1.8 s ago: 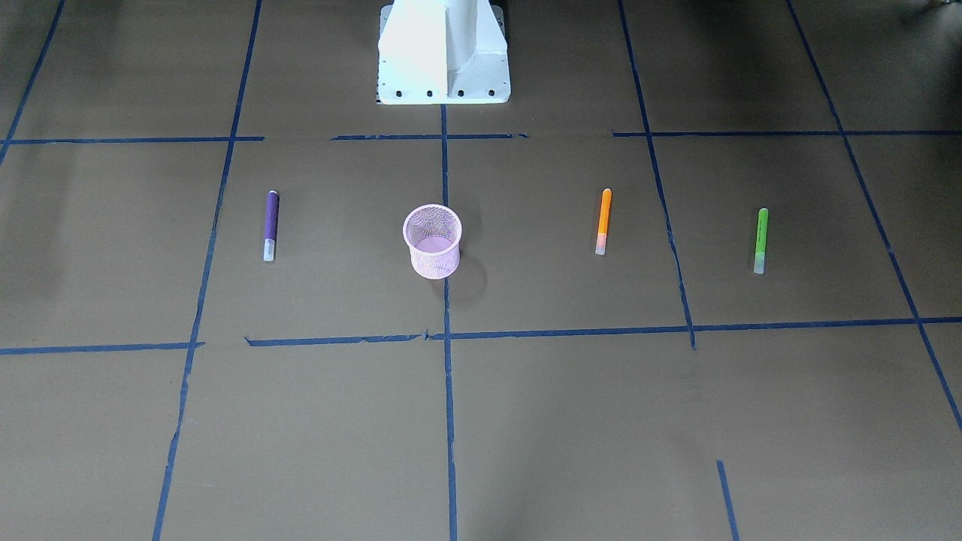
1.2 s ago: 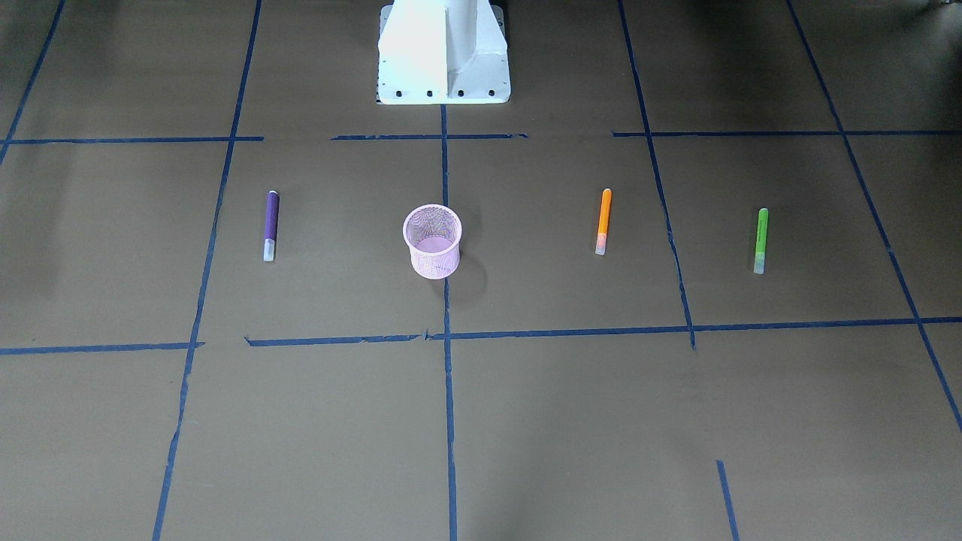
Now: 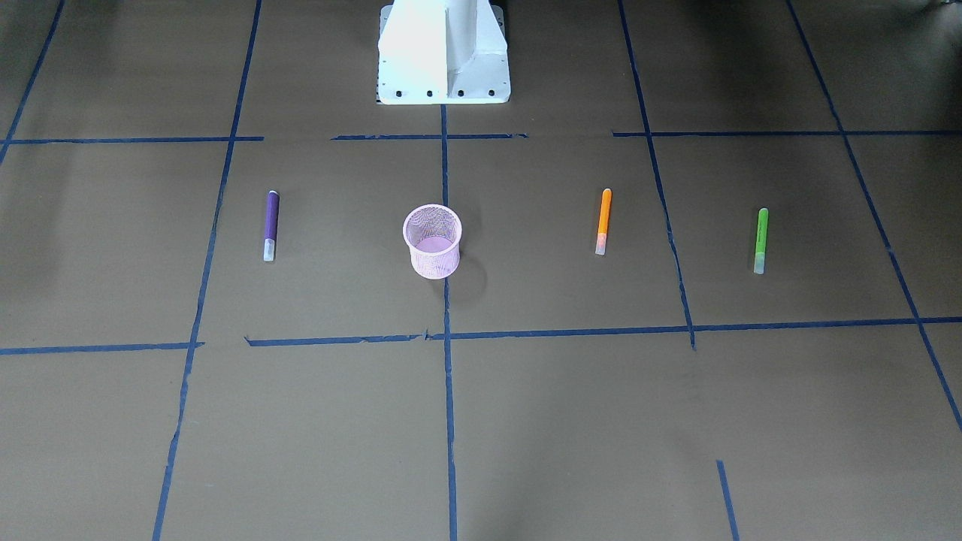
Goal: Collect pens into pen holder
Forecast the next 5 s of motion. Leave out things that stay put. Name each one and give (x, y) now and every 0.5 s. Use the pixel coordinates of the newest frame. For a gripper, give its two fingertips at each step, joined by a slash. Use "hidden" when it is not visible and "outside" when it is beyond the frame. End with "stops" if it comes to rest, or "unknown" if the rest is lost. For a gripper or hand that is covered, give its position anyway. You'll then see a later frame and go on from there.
green highlighter pen: (761, 240) (761, 240) (761, 240) (761, 240) (761, 240) (761, 240) (761, 240) (761, 240) (761, 240) (754, 240) (731, 240)
robot's left gripper: outside outside/(916, 157) (889, 197)/(838, 175) (814, 218)/(767, 196) (799, 245)/(753, 228) (797, 260)/(752, 242) (786, 260)/(748, 244) (783, 259)/(749, 244) (778, 257)/(745, 242) (770, 253)/(752, 245) (758, 252)/(749, 248)

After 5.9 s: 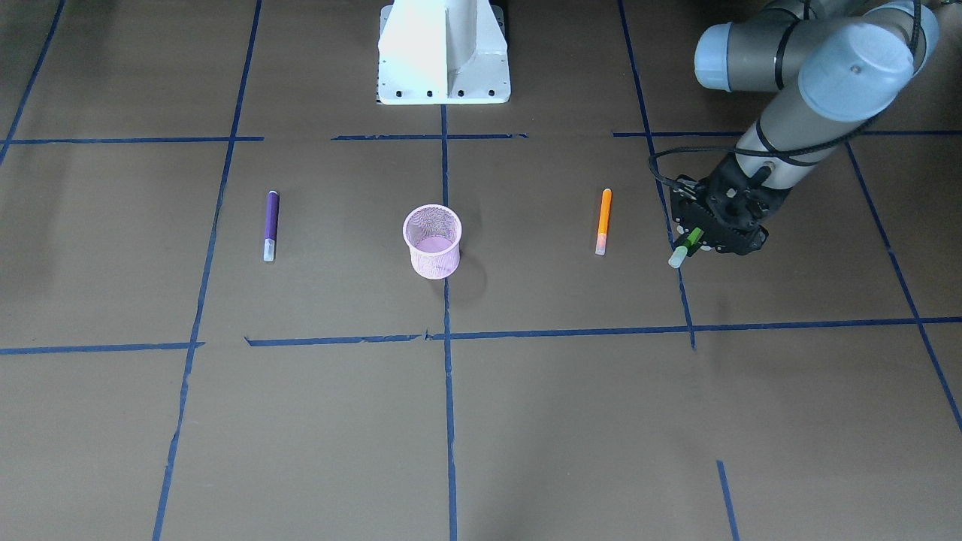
green highlighter pen: (693, 240) (620, 235) (547, 229) (489, 223) (464, 215) (439, 208) (436, 219) (433, 232) (431, 240) stops
robot's left gripper: (689, 250)/(679, 243) (634, 258)/(624, 251) (556, 255)/(546, 248) (474, 232)/(463, 227) (443, 214)/(433, 210) (436, 217)/(425, 213) (441, 221)/(405, 208) (457, 227)/(397, 203) (508, 257)/(449, 234) (541, 265)/(485, 243) (547, 266)/(490, 245)

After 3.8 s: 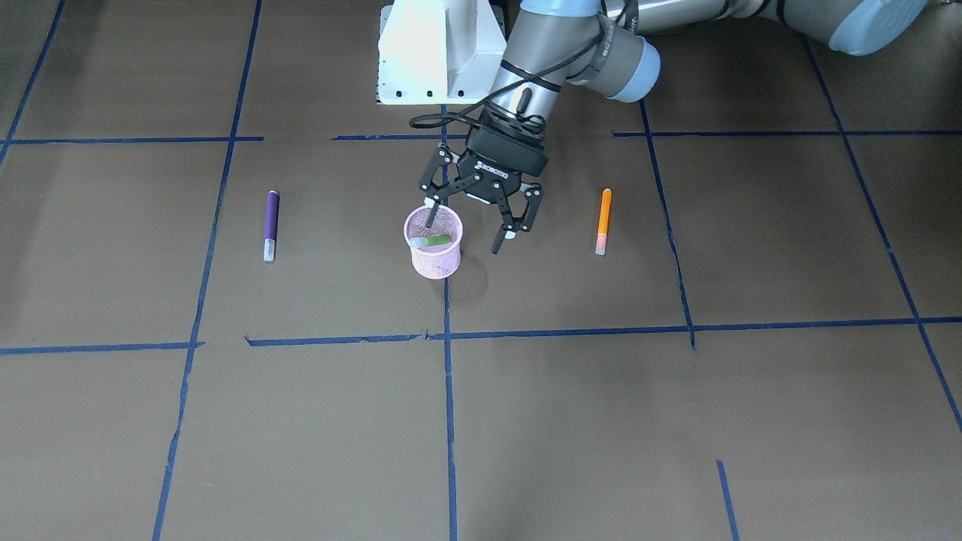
robot's left gripper: (487, 249)/(428, 225) (536, 264)/(479, 242) (546, 266)/(490, 245) (547, 266)/(491, 245) (546, 263)/(490, 242) (544, 262)/(488, 240) (544, 258)/(487, 236) (546, 253)/(489, 230) (554, 247)/(498, 223) stops

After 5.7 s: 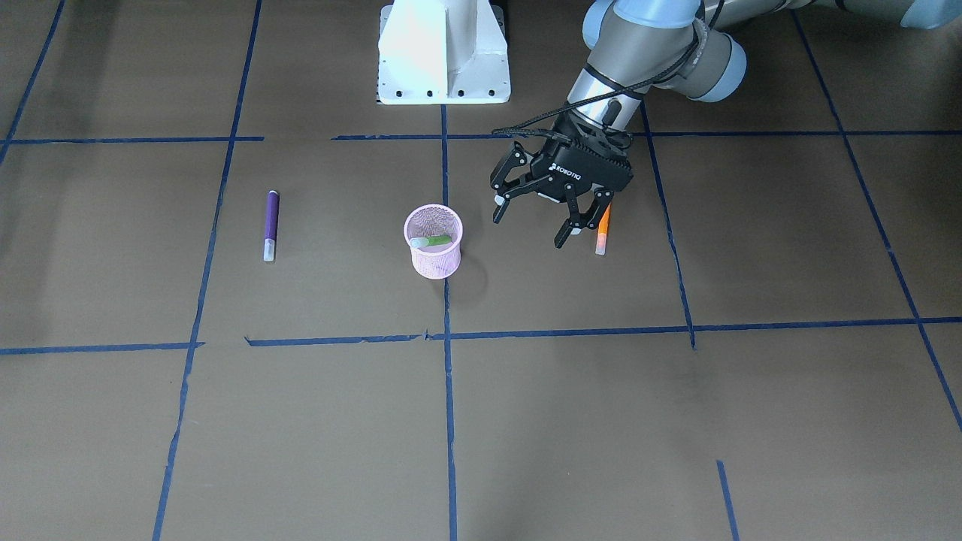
yellow highlighter pen: hidden hidden (173, 252) (315, 230) (416, 218) (426, 229) (436, 240) stops
robot's left gripper: (553, 244)/(497, 221) (555, 246)/(499, 224) (568, 252)/(512, 232) (597, 266)/(541, 249) (620, 276)/(564, 263) (622, 279)/(567, 266) (622, 279)/(566, 266) (623, 283)/(568, 271) (630, 279)/(576, 269) (641, 257)/(590, 248) (625, 237)/(578, 226)
robot's right gripper: outside outside (177, 255)/(164, 259) (359, 228)/(347, 232) (434, 213)/(421, 217) (441, 214)/(429, 217) (442, 221)/(426, 225) (463, 196)/(402, 214) (405, 219)/(342, 237) (306, 246)/(241, 255) (278, 245)/(215, 251)

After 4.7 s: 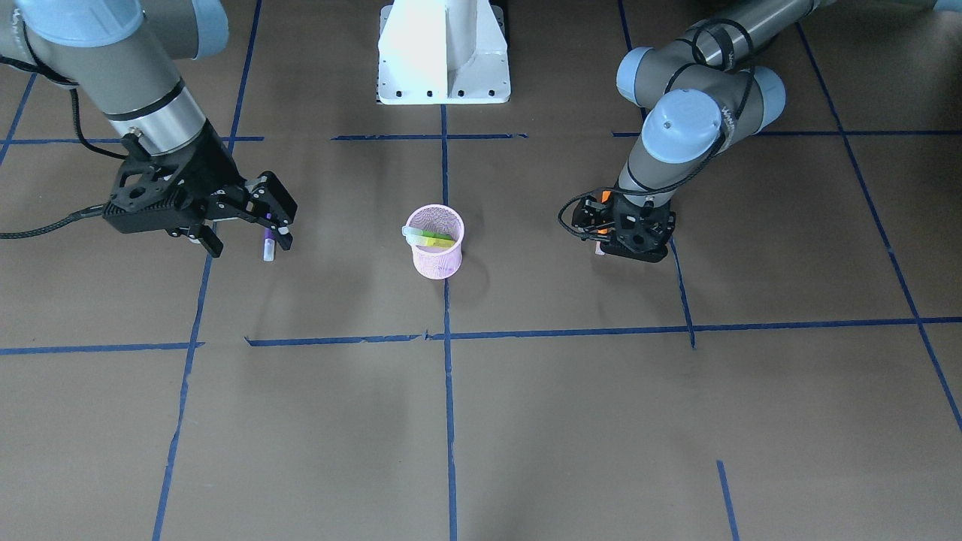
orange highlighter pen: (603, 221) (603, 221) (603, 221) (595, 223) (569, 228) (543, 233) (510, 229) (477, 224) (452, 224) (444, 233) (437, 243)
robot's left gripper: (634, 246)/(585, 236) (624, 232)/(579, 222) (616, 228)/(590, 222) (605, 226)/(597, 224) (584, 224)/(575, 221) (546, 238)/(535, 235) (486, 220)/(475, 217) (464, 221)/(453, 218) (457, 225)/(447, 223) (449, 225)/(437, 222) (472, 220)/(414, 205)
robot's right gripper: (287, 246)/(224, 253) (277, 245)/(214, 251) (276, 246)/(213, 252) (275, 246)/(212, 252) (271, 248)/(208, 254) (261, 259)/(196, 263) (261, 269)/(196, 272) (268, 270)/(202, 272) (269, 270)/(204, 271) (269, 270)/(205, 272) (277, 267)/(214, 269)

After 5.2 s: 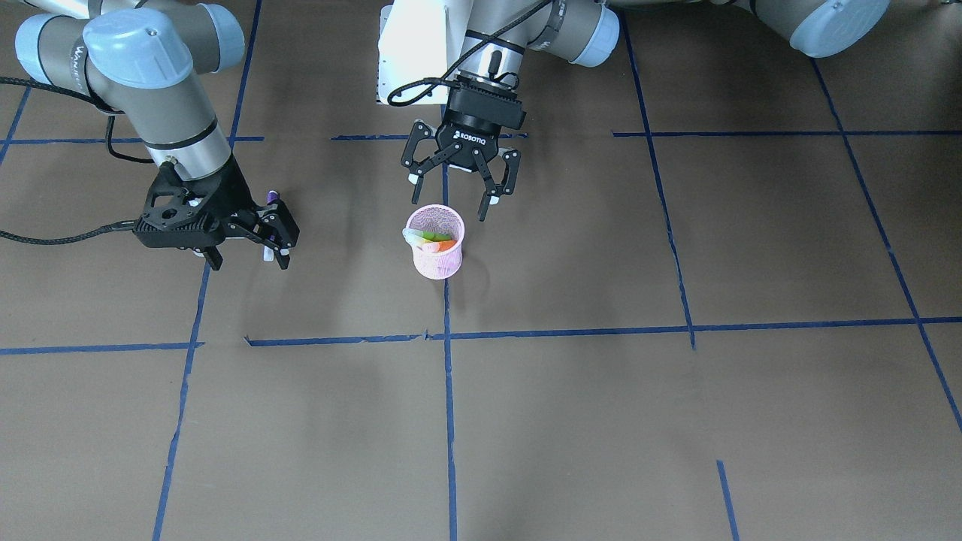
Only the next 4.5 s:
purple highlighter pen: (271, 225) (271, 225) (271, 225) (271, 225) (271, 225) (271, 225) (271, 225) (272, 225) (290, 227) (318, 228)
robot's left gripper: (477, 220)/(417, 204) (511, 229)/(451, 210) (524, 232)/(465, 214) (526, 232)/(467, 215) (526, 232)/(468, 215) (527, 233)/(468, 216) (527, 233)/(468, 216) (526, 233)/(468, 216) (526, 232)/(468, 215) (541, 234)/(483, 218)
robot's right gripper: (285, 265)/(224, 266) (294, 246)/(237, 248) (287, 238)/(236, 241) (290, 237)/(250, 239) (286, 236)/(255, 237) (288, 233)/(259, 234) (288, 232)/(261, 233) (279, 232)/(270, 233) (287, 232)/(277, 233) (324, 233)/(312, 235)

